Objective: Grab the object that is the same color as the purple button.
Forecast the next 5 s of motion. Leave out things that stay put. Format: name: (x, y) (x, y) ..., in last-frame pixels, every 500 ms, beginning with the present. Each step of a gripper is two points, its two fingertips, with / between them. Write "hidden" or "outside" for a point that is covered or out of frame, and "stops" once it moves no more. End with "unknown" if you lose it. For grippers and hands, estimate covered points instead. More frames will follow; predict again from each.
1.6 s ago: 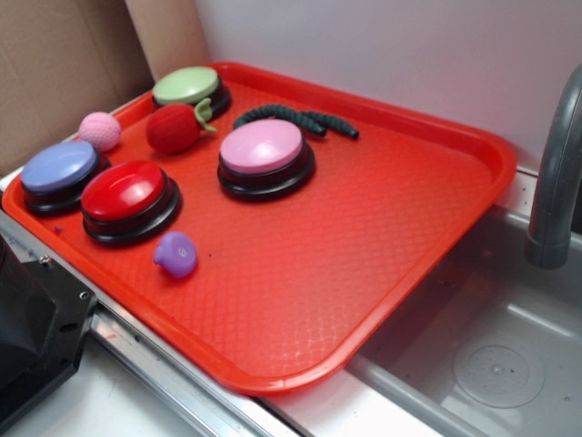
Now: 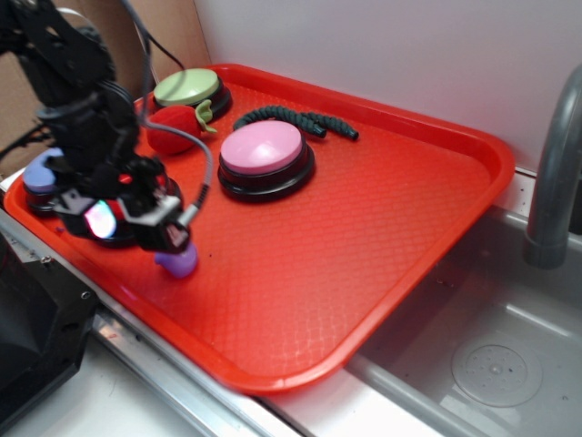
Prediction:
small purple rubber duck: (176, 255) (176, 255) (183, 254) (160, 213) (131, 158) (104, 105) (86, 62) (80, 33) (74, 17) (77, 22) (85, 36)
black robot gripper: (96, 230)/(160, 246) (130, 250)/(188, 274) (156, 249)/(206, 273) (141, 206)/(186, 229) (110, 151)/(156, 173) (82, 99)/(130, 120) (63, 56)/(113, 76) (58, 29)/(109, 47) (51, 15)/(103, 29) (54, 19)/(105, 34) (63, 33)/(113, 49)

